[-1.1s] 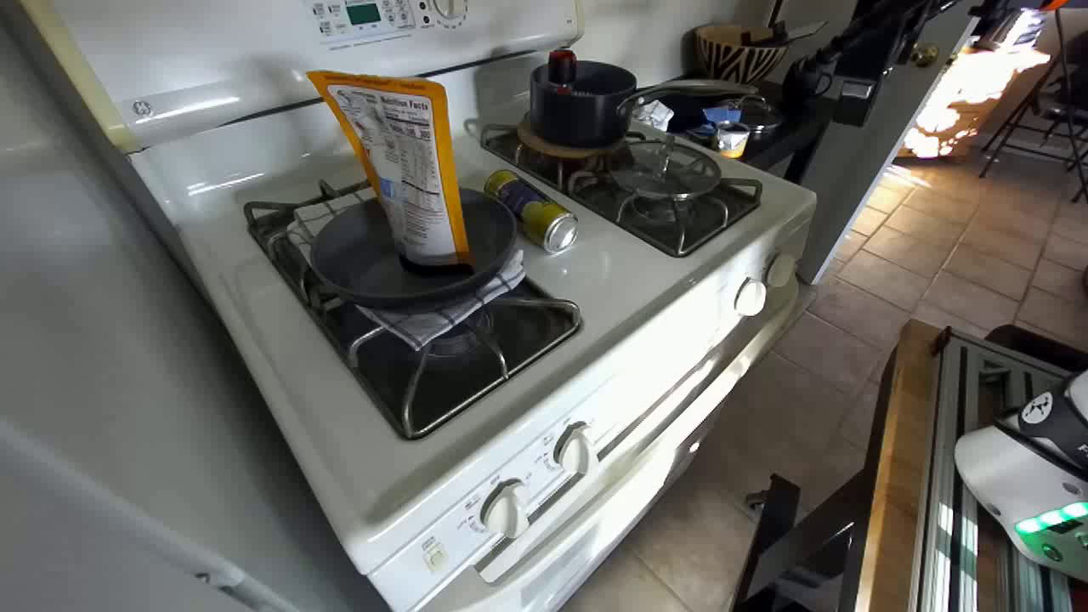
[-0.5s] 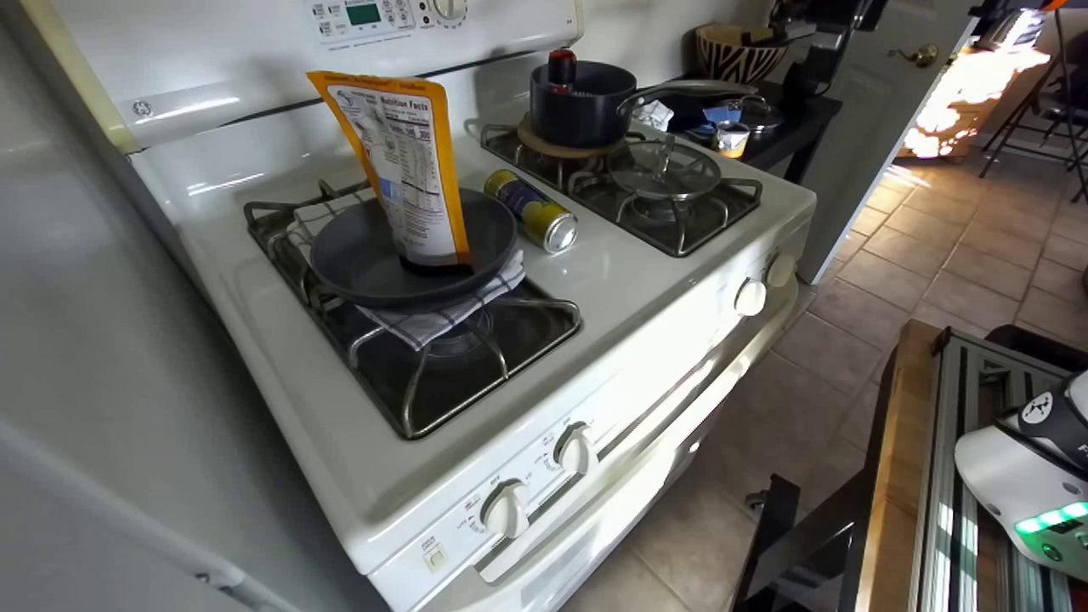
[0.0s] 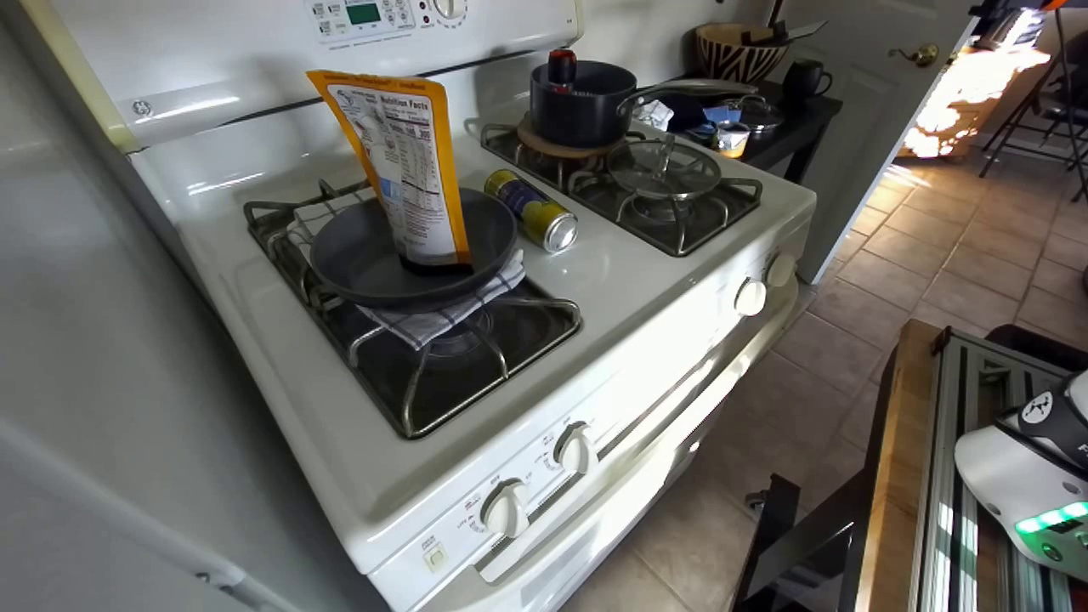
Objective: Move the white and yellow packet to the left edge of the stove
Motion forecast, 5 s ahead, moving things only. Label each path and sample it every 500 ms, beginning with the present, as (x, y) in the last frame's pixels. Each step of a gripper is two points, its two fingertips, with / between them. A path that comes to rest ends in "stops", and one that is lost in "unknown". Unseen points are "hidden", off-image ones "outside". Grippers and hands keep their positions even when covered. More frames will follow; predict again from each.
white and yellow packet: (403, 170) (403, 170) (403, 170) (403, 170) (403, 170) (403, 170) (399, 170) (374, 156) (342, 136) (310, 117) (326, 131)
black robot gripper: outside outside outside outside (342, 63)/(430, 58) (354, 102)/(416, 91) (368, 123)/(389, 115) outside outside outside outside

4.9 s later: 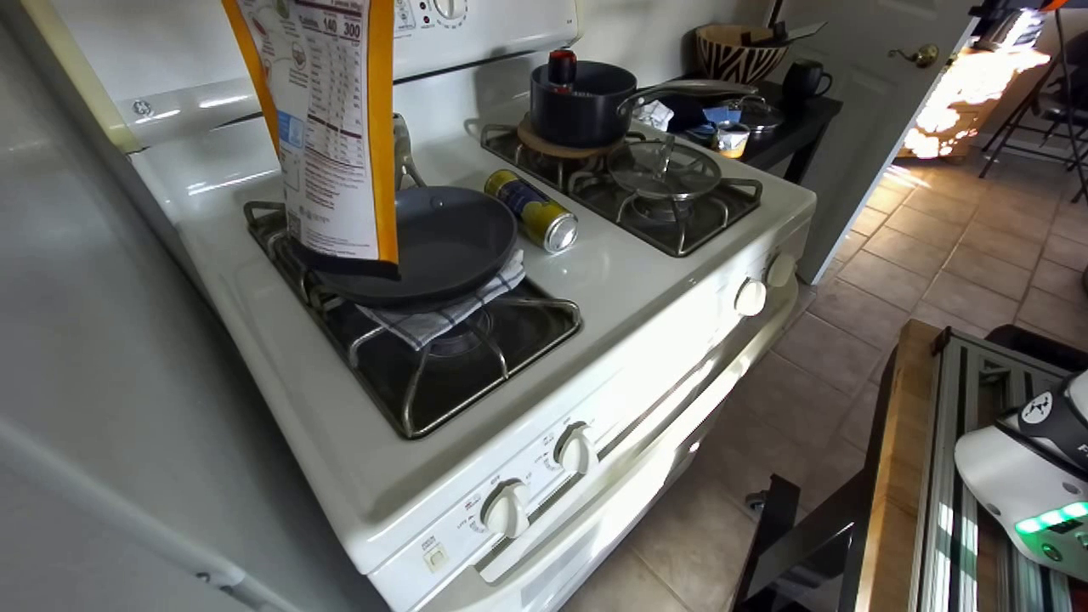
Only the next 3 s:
white and yellow packet: (326, 122) (320, 191) (308, 270) (316, 311) (328, 340) stops
black robot gripper: outside (279, 107)/(290, 102) (260, 189)/(272, 184) (272, 234)/(282, 228) (285, 272)/(297, 264) (263, 234)/(340, 224) (233, 167)/(365, 162)

